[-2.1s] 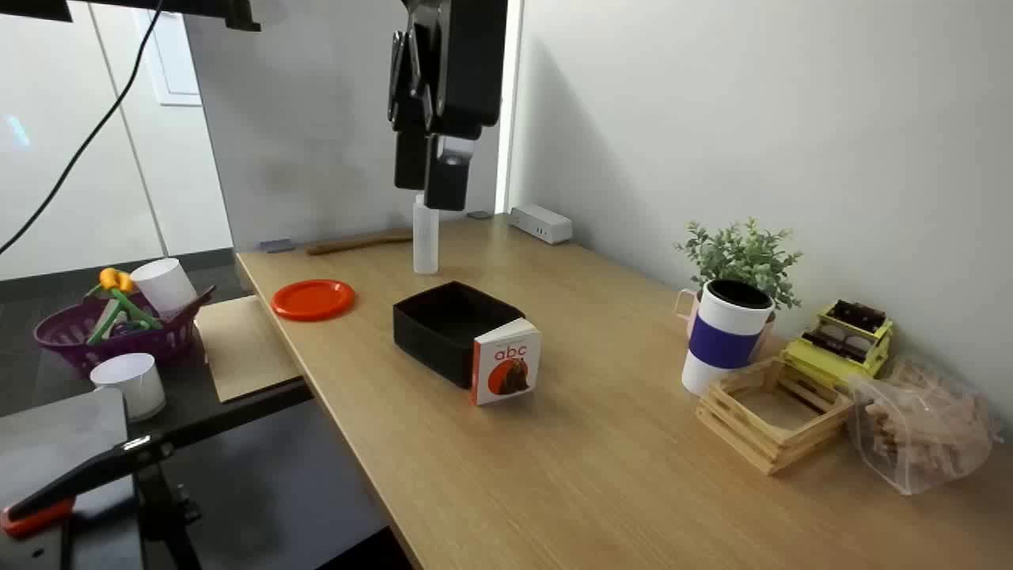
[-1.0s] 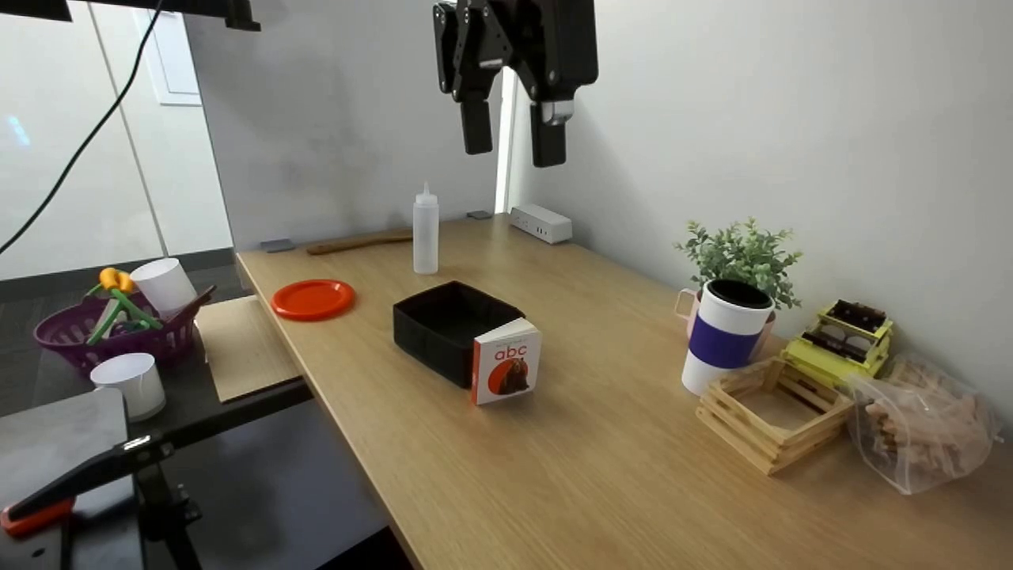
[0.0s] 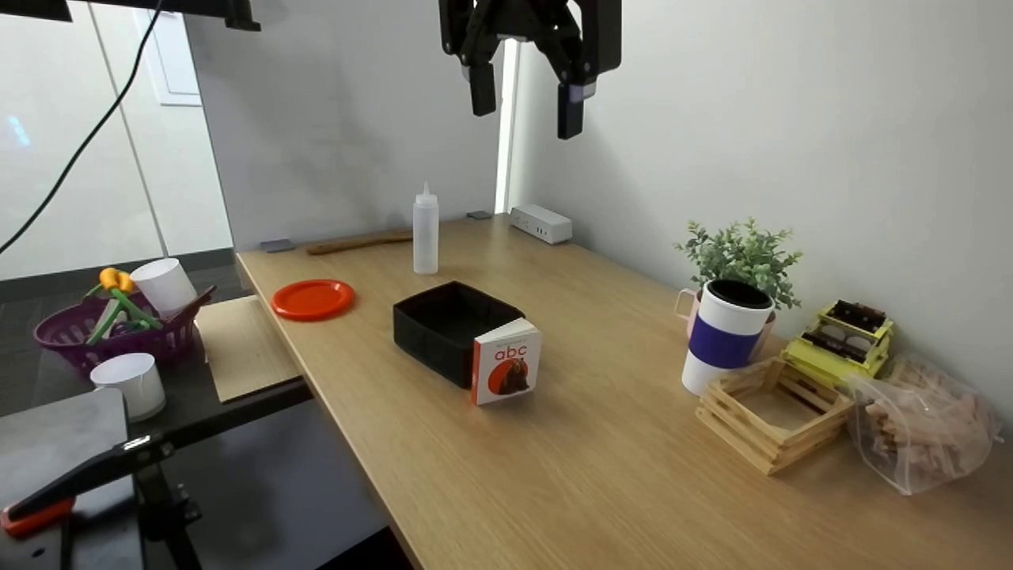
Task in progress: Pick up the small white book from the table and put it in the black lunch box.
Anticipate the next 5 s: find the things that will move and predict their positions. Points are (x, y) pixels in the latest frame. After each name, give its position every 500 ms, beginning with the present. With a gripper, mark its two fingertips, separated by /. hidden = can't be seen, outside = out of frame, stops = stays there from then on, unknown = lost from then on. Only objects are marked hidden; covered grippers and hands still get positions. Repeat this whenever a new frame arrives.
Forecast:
gripper: (567, 135)/(488, 115) (580, 183)/(509, 159) (591, 242)/(521, 214) (589, 239)/(520, 211) (557, 246)/(495, 217) (529, 268)/(476, 237) (515, 291)/(476, 256) (515, 302)/(485, 273) (527, 311)/(497, 281) (547, 311)/(502, 281) (551, 323)/(502, 294)

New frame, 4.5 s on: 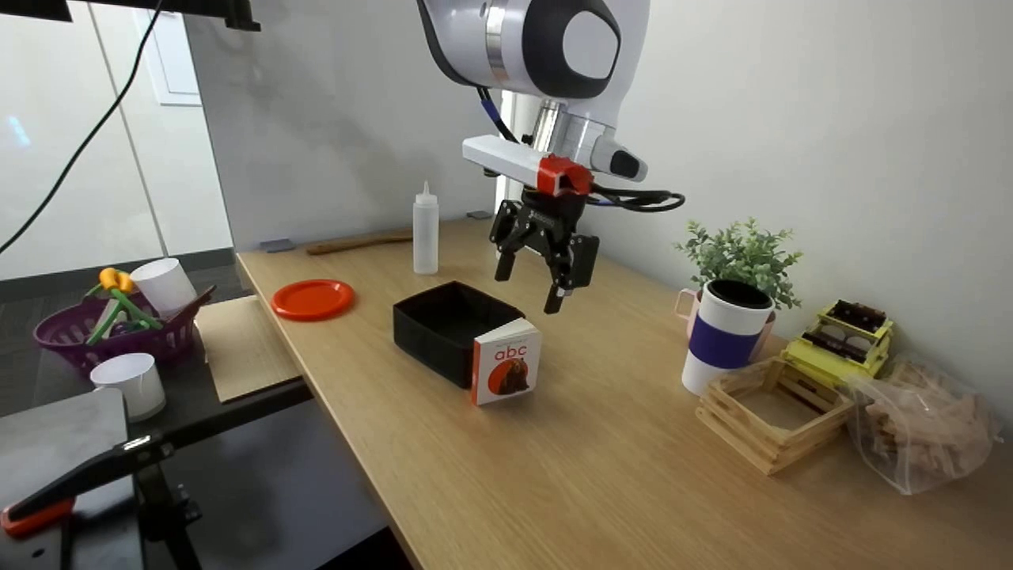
gripper: (548, 311)/(502, 282) (551, 323)/(502, 294) (547, 325)/(502, 294) (534, 336)/(499, 302) (530, 346)/(498, 311) (521, 379)/(471, 345) (540, 399)/(475, 374) (537, 391)/(470, 368) (533, 380)/(467, 359) (542, 360)/(483, 338) (521, 360)/(495, 349)

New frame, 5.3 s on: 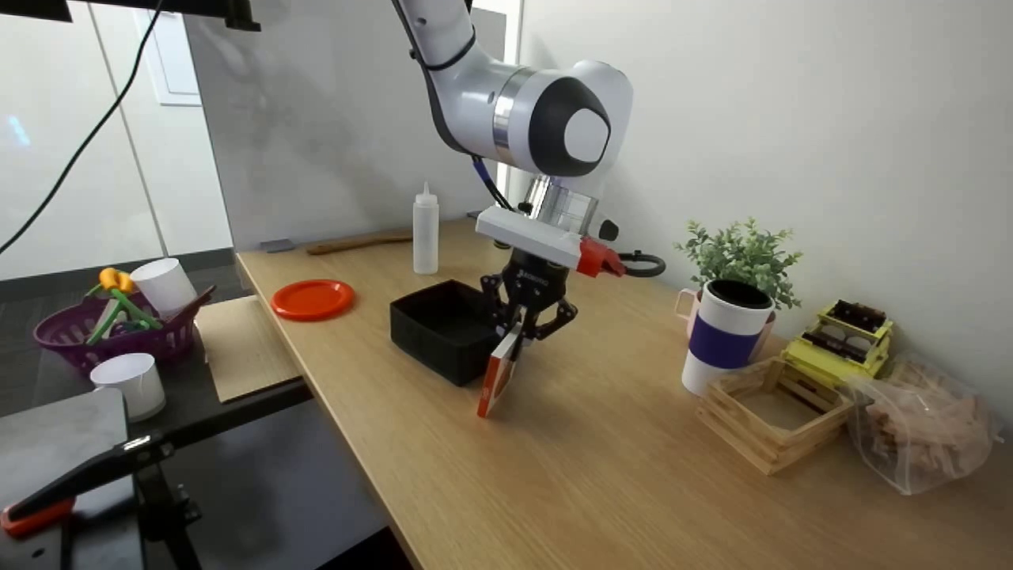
small white abc book: (502, 367) (500, 360) (498, 352) (494, 343) (487, 328) (481, 309) (470, 299) (456, 297) (441, 295) (439, 289) (441, 271)
gripper: (511, 358)/(502, 354) (508, 356)/(500, 351) (505, 343)/(498, 339) (506, 328)/(499, 324) (496, 310)/(489, 308) (492, 288)/(485, 287) (480, 274)/(474, 274) (451, 265)/(445, 265) (443, 269)/(435, 270) (444, 271)/(436, 272) (451, 247)/(442, 247)

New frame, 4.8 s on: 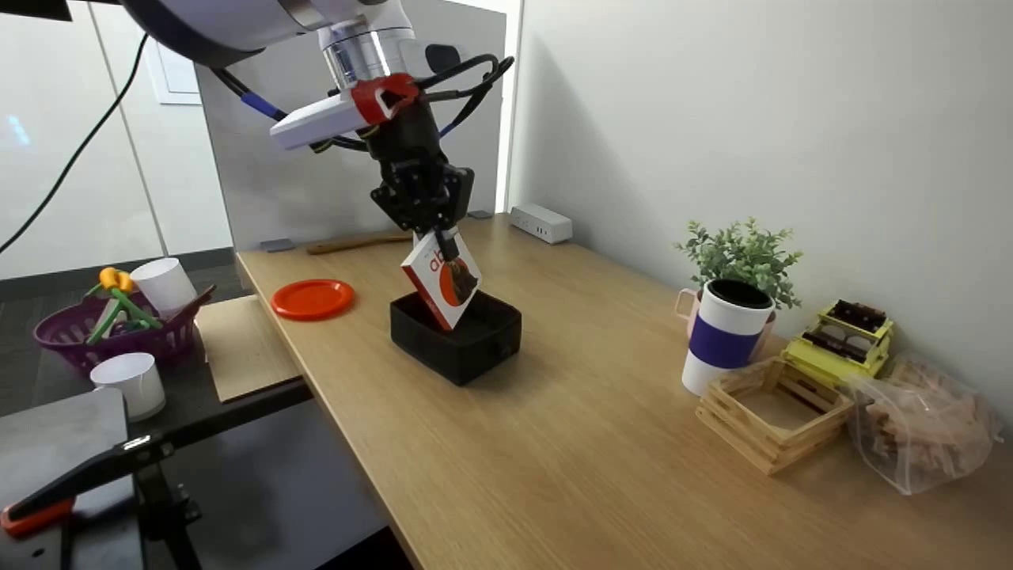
small white abc book: (442, 279) (440, 259) (422, 235) (415, 219) (415, 222) (433, 232) (413, 239) (370, 240) (375, 227) (413, 205) (440, 205)
gripper: (449, 257)/(441, 258) (449, 241)/(439, 241) (429, 218)/(421, 216) (427, 206)/(420, 203) (426, 207)/(419, 204) (443, 219)/(437, 215) (440, 232)/(435, 228) (380, 228)/(375, 225) (389, 212)/(384, 208) (425, 181)/(420, 178) (454, 194)/(448, 191)

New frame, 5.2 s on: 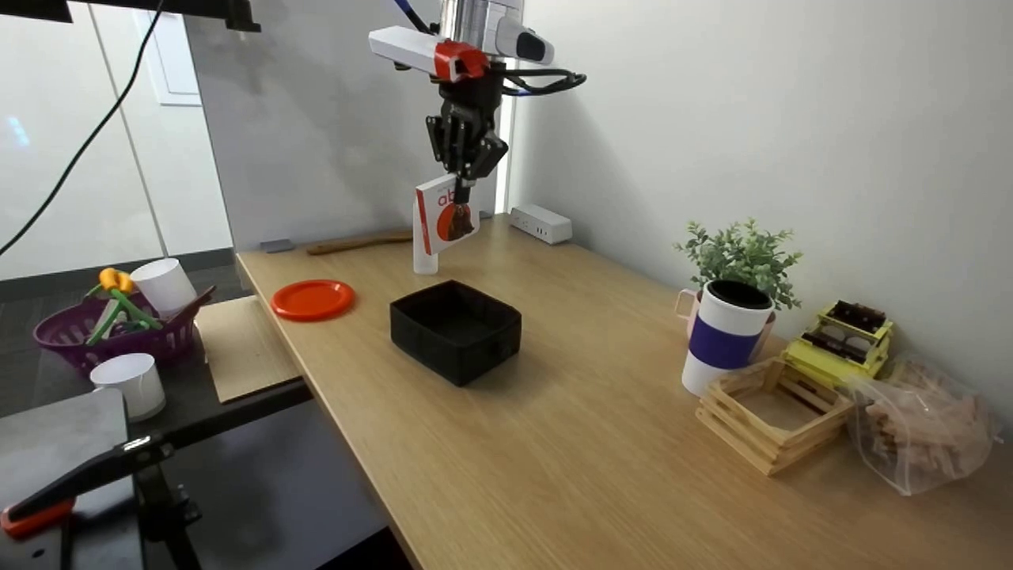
small white abc book: (448, 212) (461, 234) (465, 252) (466, 267) (465, 273) (455, 285) (448, 293) (451, 294) (458, 297) stops
gripper: (460, 201)/(453, 198) (472, 224)/(466, 220) (483, 249)/(477, 245) (483, 260)/(478, 255) (479, 265)/(474, 260) (468, 278)/(464, 272) (461, 286)/(456, 280) (464, 288)/(459, 282) stops

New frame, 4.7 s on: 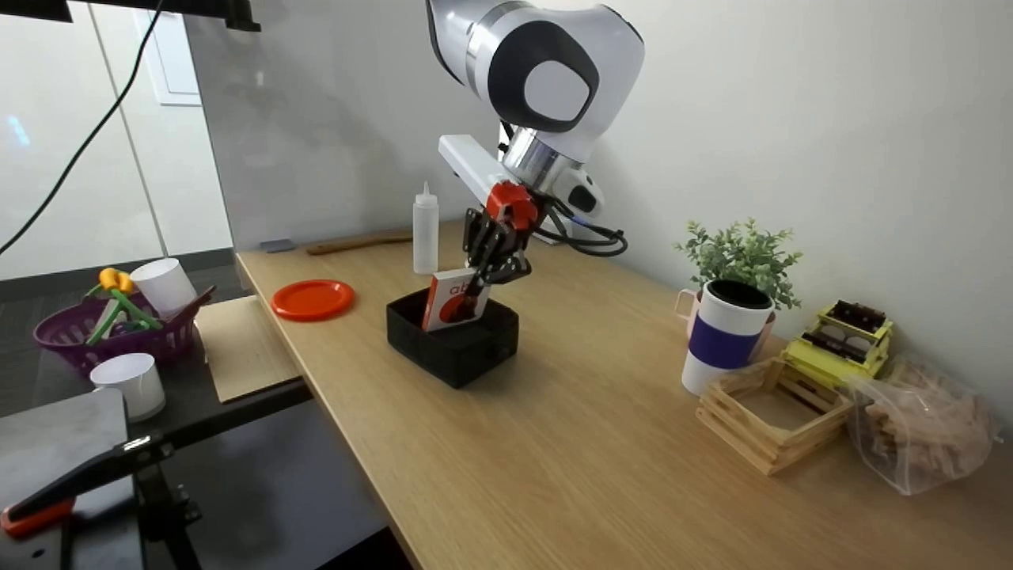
small white abc book: (456, 301) (457, 302) (457, 302) (457, 300) (456, 298) (457, 298) (459, 299) (459, 304) (469, 321) (474, 330) (475, 331)
gripper: (470, 294)/(466, 287) (470, 297)/(466, 290) (472, 297)/(468, 291) (472, 294)/(468, 287) (471, 292)/(467, 285) (473, 290)/(469, 283) (475, 295)/(471, 288) (475, 297)/(472, 291) (482, 319)/(477, 309) (494, 336)/(479, 301) (502, 337)/(482, 291)

